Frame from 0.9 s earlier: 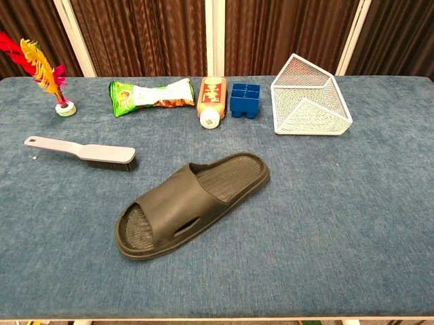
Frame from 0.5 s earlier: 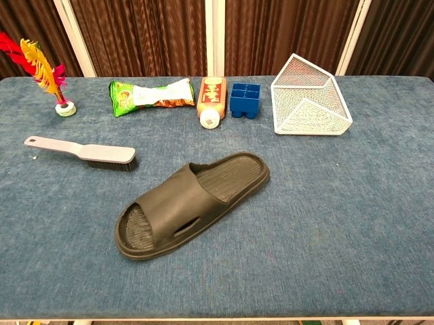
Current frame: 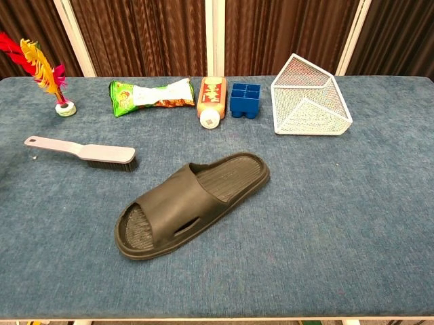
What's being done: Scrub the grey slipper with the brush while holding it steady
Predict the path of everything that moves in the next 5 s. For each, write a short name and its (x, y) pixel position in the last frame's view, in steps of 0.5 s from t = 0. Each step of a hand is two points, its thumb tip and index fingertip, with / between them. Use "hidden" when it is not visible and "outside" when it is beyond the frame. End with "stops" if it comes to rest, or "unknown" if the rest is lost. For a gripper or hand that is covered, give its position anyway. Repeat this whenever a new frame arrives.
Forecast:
lilac brush with dark bristles: (88, 152) (88, 152) (88, 152) (88, 152) (90, 152) (92, 150) (100, 131) (113, 117) (118, 149) (135, 168) (139, 173)
left robot hand: outside (24, 162)/(52, 127) (45, 165)/(62, 142) (50, 172)/(58, 150) (58, 162)/(63, 152) (63, 156)/(66, 151) (74, 144)/(79, 138) (82, 138)/(88, 131) (85, 165)/(89, 159) (103, 181)/(108, 175) (108, 185)/(114, 178)
right robot hand: outside outside outside outside outside outside outside (431, 170)/(374, 96) (344, 186)/(275, 126) (293, 197)/(230, 150) (266, 190)/(221, 159)

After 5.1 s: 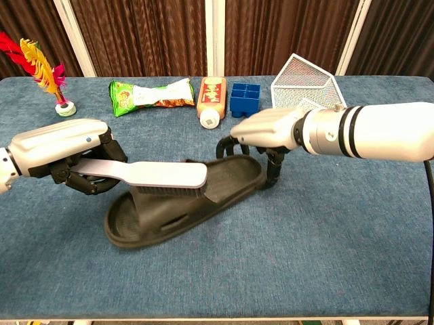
lilac brush with dark bristles: (139, 174) (138, 178) (122, 166) (121, 154) (129, 174) (121, 157) (129, 169) (111, 140) (91, 121) (89, 121) (95, 145)
dark grey slipper: (184, 200) (185, 192) (184, 189) (184, 187) (183, 187) (182, 186) (182, 182) (183, 170) stops
left robot hand: (108, 186)/(114, 179) (109, 187)/(115, 181) (99, 178)/(103, 172) (93, 168)/(97, 162) (104, 181)/(109, 175) (94, 166)/(98, 160) (100, 178)/(105, 172) (84, 152)/(88, 147) (63, 137)/(74, 133) (59, 131)/(79, 131) outside
right robot hand: (262, 188)/(220, 160) (260, 180)/(236, 155) (261, 179)/(240, 154) (260, 176)/(241, 154) (261, 178)/(242, 155) (261, 177)/(243, 156) (261, 177)/(244, 156) (262, 177)/(245, 160) (285, 156)/(251, 122) (309, 128)/(256, 64) outside

